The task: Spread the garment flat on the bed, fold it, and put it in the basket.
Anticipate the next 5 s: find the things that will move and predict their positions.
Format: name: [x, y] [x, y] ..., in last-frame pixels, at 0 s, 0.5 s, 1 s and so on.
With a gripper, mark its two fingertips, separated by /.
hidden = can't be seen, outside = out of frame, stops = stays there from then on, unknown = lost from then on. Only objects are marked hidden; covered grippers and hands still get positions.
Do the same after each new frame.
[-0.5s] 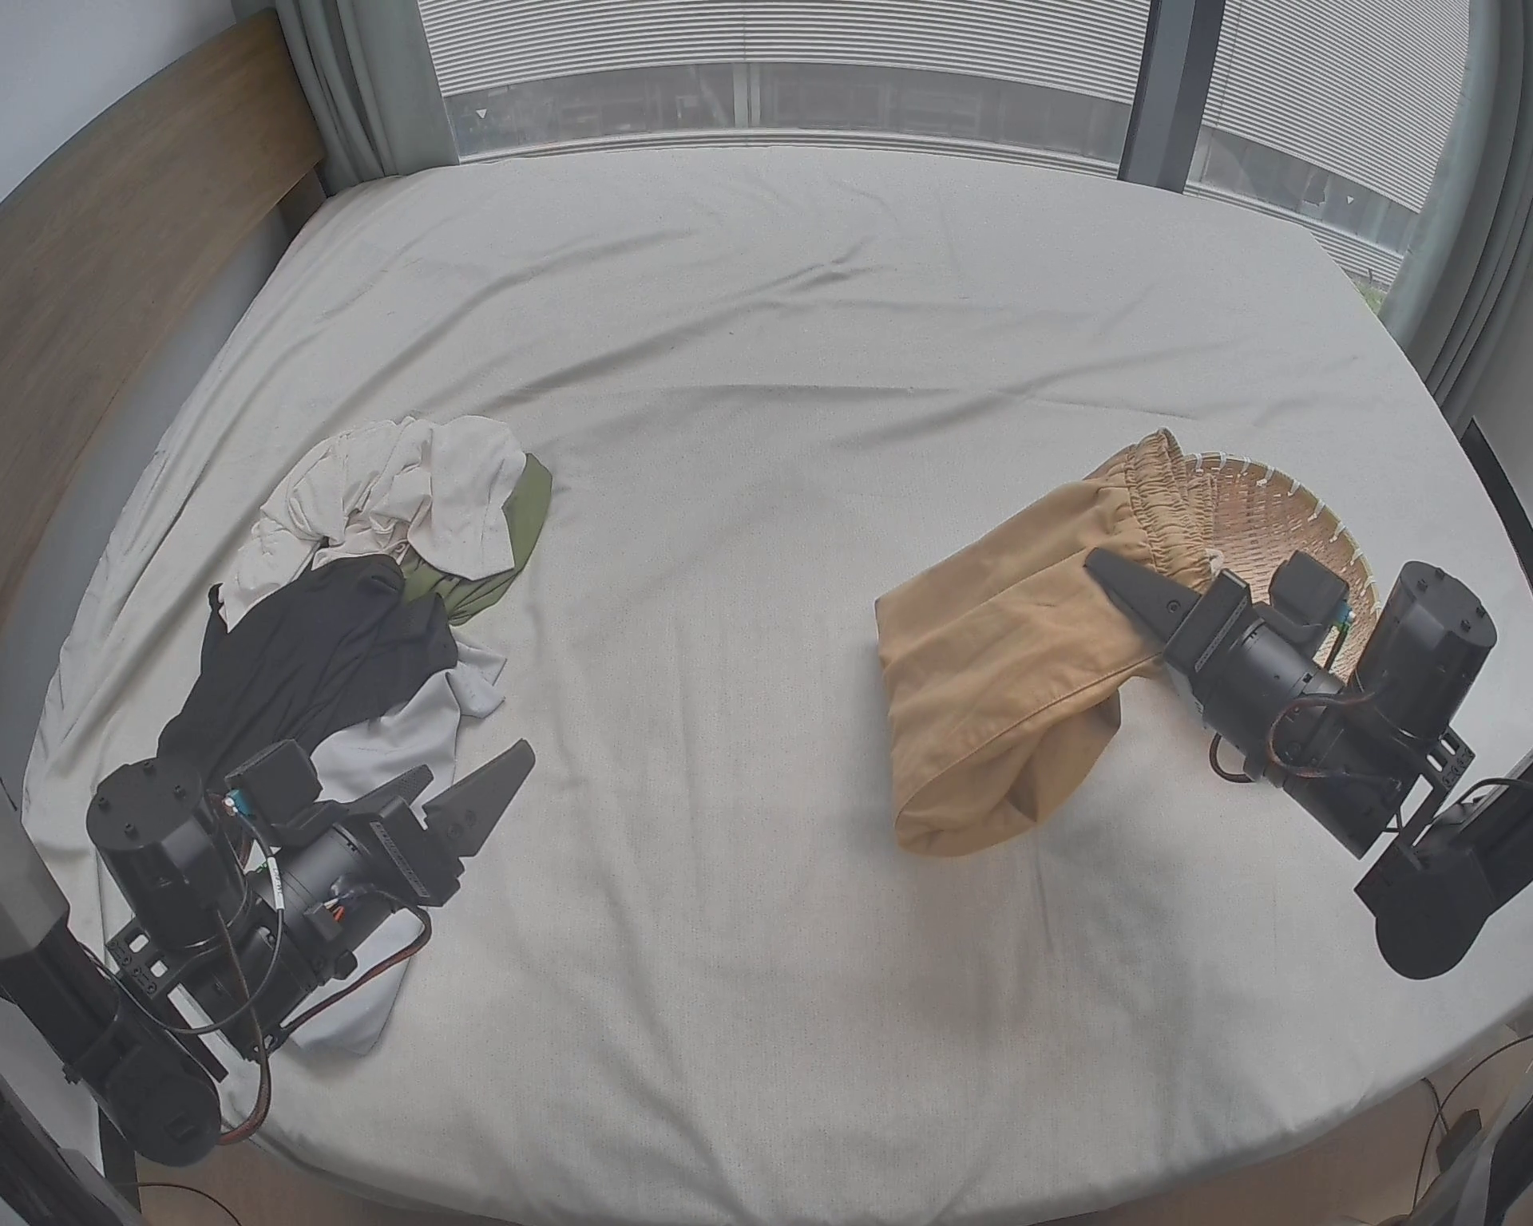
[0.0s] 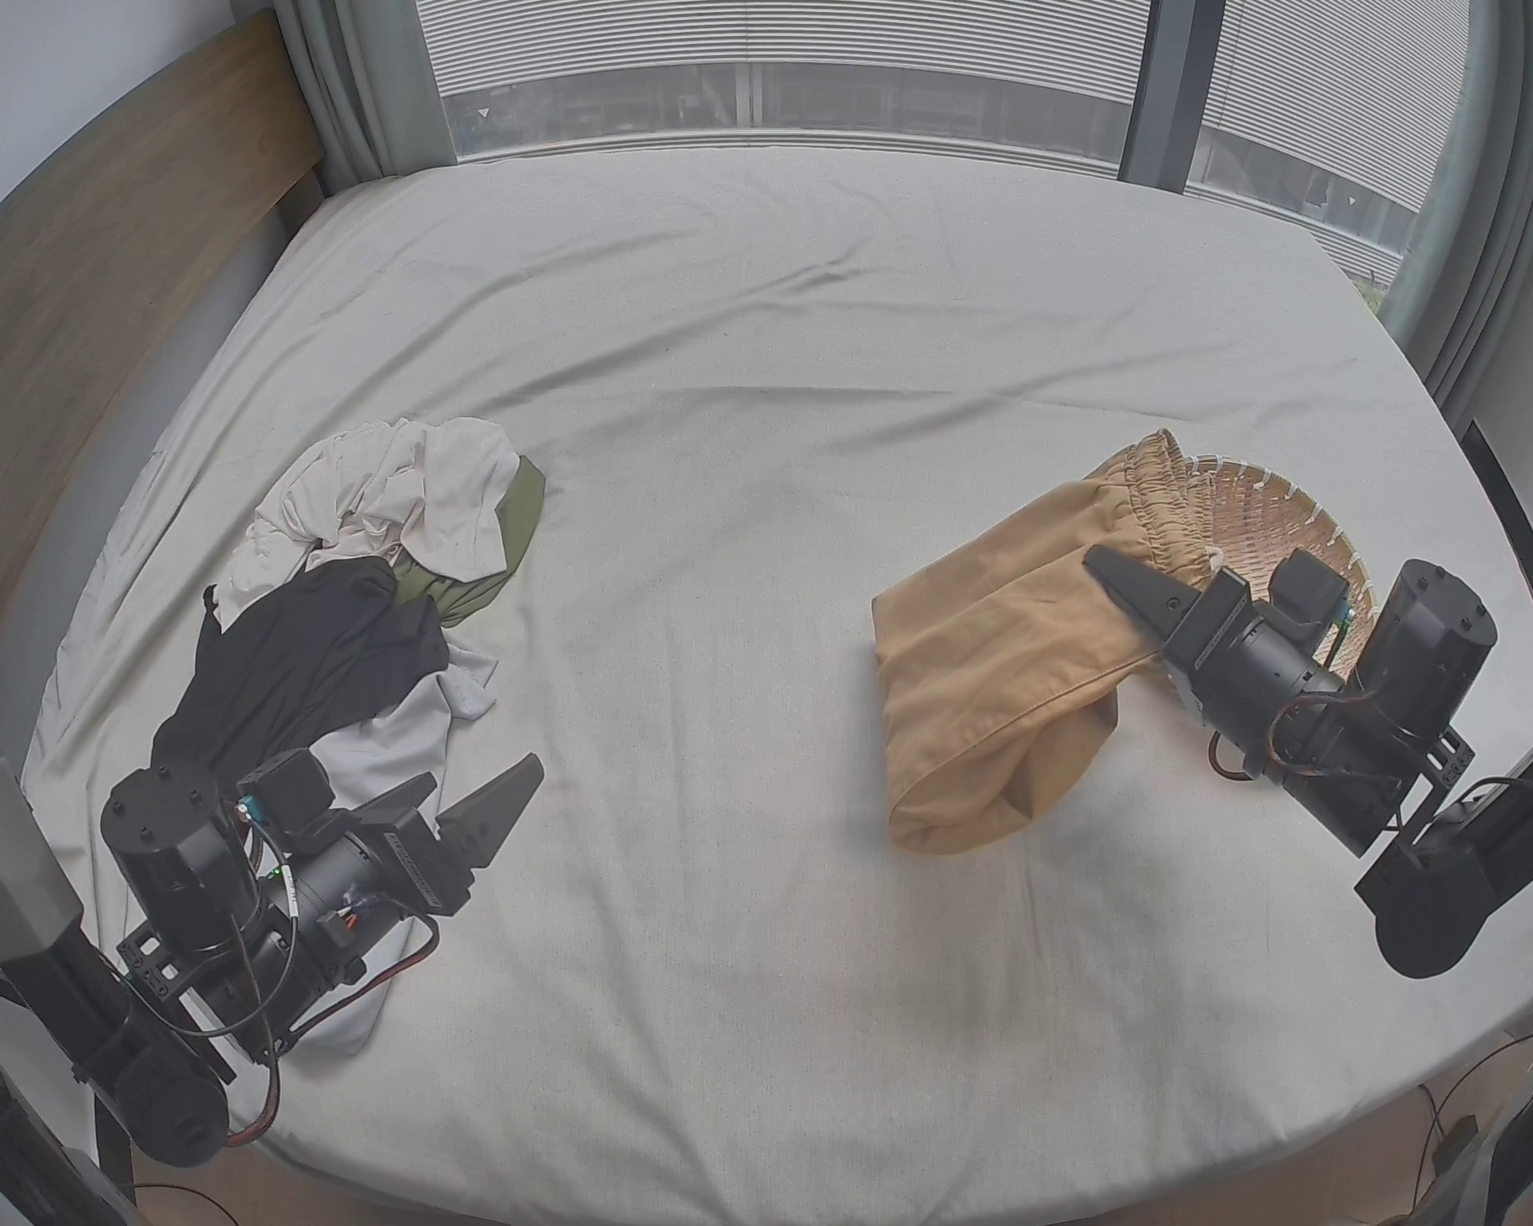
tan shorts: [1032, 642] [1061, 590] [1089, 539] [1124, 502] [1155, 541] [1134, 583] [1120, 585] [1155, 585] [1198, 587] [1238, 594] [1248, 575]
robot's left gripper: [433, 777]/[535, 765] [440, 782]/[543, 771] [445, 794]/[548, 784] [448, 799]/[552, 790] [455, 802]/[559, 794] stops
robot's right gripper: [1099, 546]/[1110, 565] [1106, 531]/[1116, 551] [1128, 447]/[1134, 469] [1220, 387]/[1225, 409] [1229, 429]/[1236, 453] [1236, 415]/[1264, 490] [1254, 416]/[1280, 493] [1244, 439]/[1270, 514] [1242, 441]/[1269, 516] [1240, 453]/[1267, 527] [1234, 461]/[1262, 534]

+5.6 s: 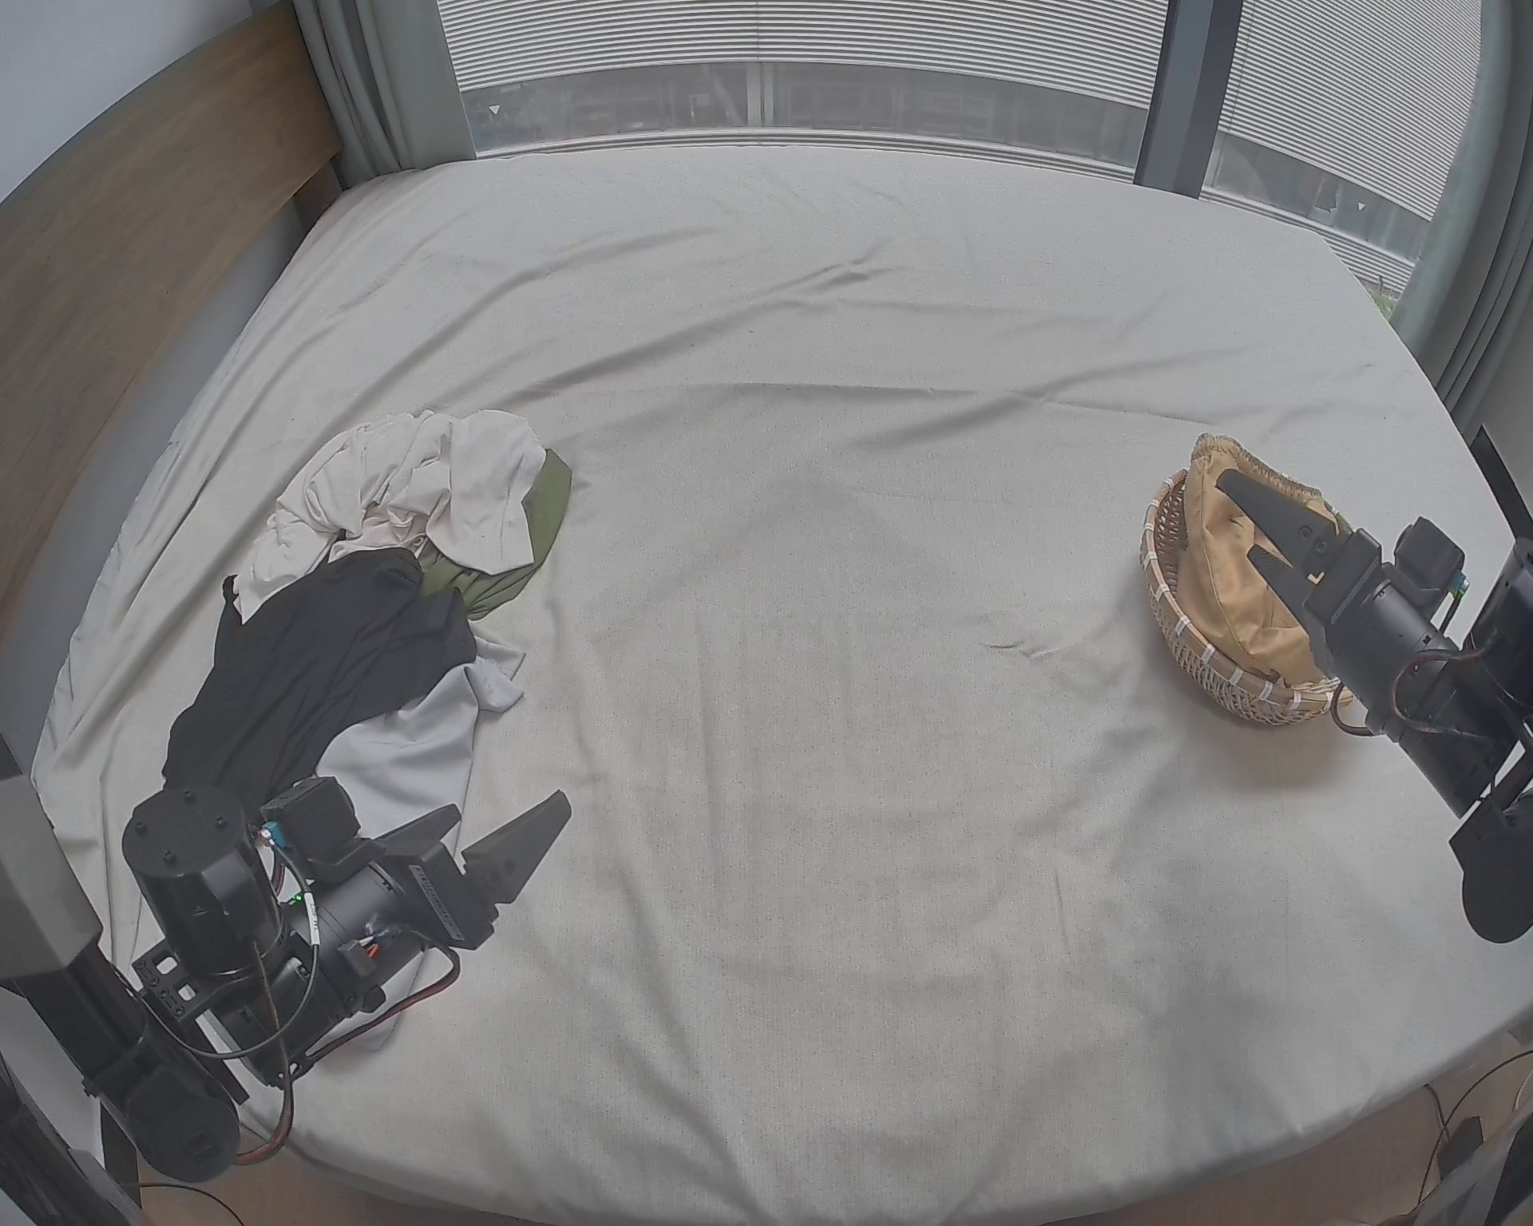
robot's left gripper: [457, 810]/[562, 803] [455, 810]/[559, 803] [373, 720]/[467, 715] [257, 799]/[334, 826] [126, 975]/[208, 1041] [42, 1006]/[153, 1060] [29, 1018]/[121, 1044] [23, 1010]/[110, 1034] [24, 1006]/[128, 1049] [41, 1009]/[146, 1061] [73, 1027]/[183, 1093]
robot's right gripper: [1232, 471]/[1260, 544] [1228, 469]/[1255, 538] [1249, 556]/[1298, 588] [1415, 776]/[1453, 760] [1460, 979]/[1525, 921] [1465, 1001]/outside [1463, 1005]/outside [1465, 1003]/outside [1450, 1018]/[1529, 964] stops

